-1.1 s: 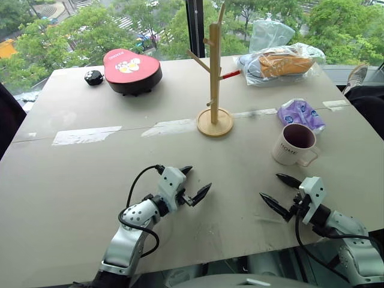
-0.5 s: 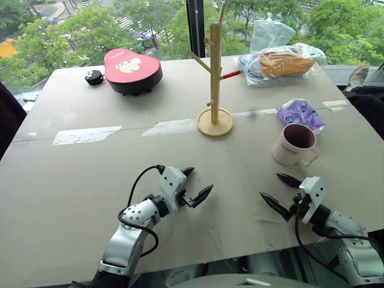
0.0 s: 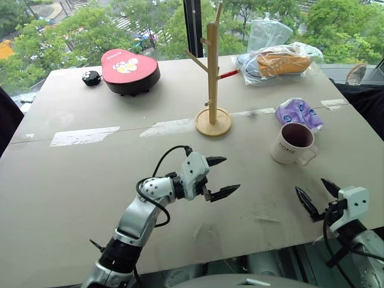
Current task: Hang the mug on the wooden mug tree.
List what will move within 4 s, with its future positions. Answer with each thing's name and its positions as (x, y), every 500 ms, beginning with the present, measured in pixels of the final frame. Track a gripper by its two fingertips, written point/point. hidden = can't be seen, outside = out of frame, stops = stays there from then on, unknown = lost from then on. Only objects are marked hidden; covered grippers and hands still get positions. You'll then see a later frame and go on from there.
pink mug: (295, 145) (295, 145) (294, 144) (289, 138) (263, 96) (243, 90) (233, 81) (227, 90) (221, 100)
left gripper: (227, 158)/(241, 184) (231, 152)/(244, 181) (228, 150)/(242, 177) (220, 134)/(240, 156) (210, 106)/(238, 123) (206, 107)/(236, 125) (204, 106)/(234, 124) (197, 104)/(228, 120) (191, 102)/(223, 115)
right gripper: (295, 186)/(321, 178) (297, 161)/(322, 155) (300, 155)/(308, 150) (300, 133)/(303, 126) (270, 75)/(270, 70) (248, 69)/(248, 64) (240, 63)/(240, 55) (232, 73)/(235, 54) (225, 83)/(230, 52)

